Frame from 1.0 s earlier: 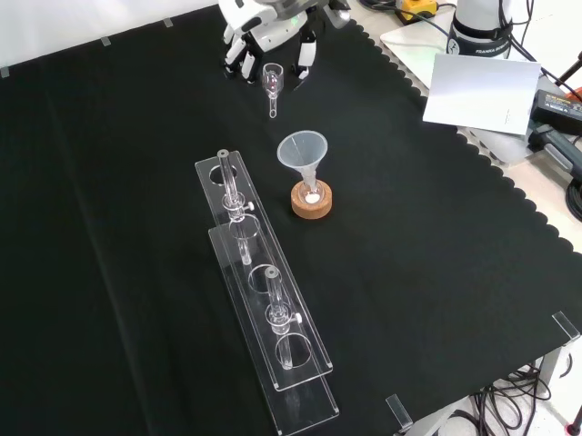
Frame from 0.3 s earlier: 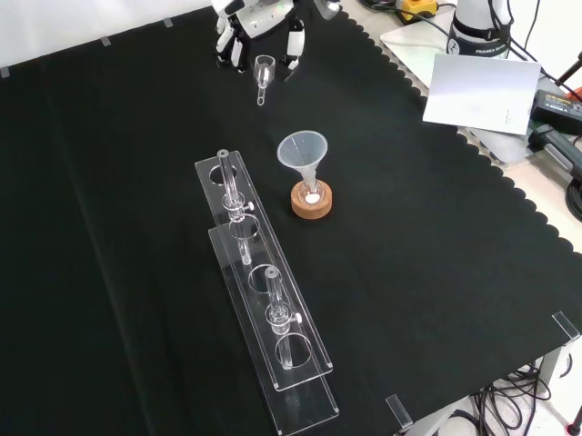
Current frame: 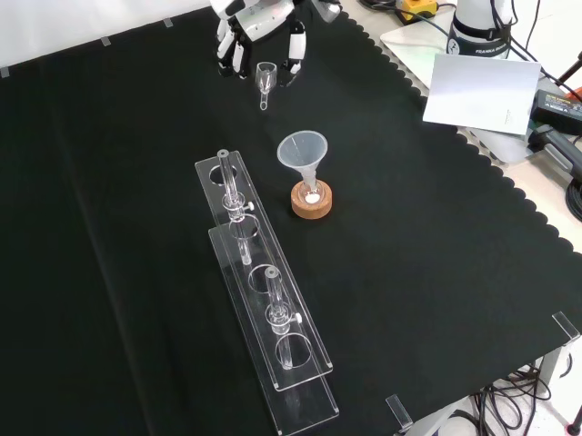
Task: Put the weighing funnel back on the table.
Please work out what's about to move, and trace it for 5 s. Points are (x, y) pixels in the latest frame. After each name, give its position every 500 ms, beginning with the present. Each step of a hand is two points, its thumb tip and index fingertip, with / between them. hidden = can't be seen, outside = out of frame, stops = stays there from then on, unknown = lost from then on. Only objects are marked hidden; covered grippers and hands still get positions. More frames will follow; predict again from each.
clear glass weighing funnel: (266, 83) (245, 62) (227, 51) (232, 107) (231, 129) (227, 145) (225, 157) (223, 162) (222, 166) (221, 170) (220, 171)
white five-fingered robot hand: (290, 71)/(244, 75) (268, 53)/(225, 54) (249, 43)/(210, 44) (252, 96)/(212, 102) (251, 119)/(211, 126) (247, 135)/(207, 143) (245, 148)/(205, 155) (243, 153)/(203, 161) (242, 157)/(202, 165) (242, 161)/(202, 169) (243, 162)/(200, 171)

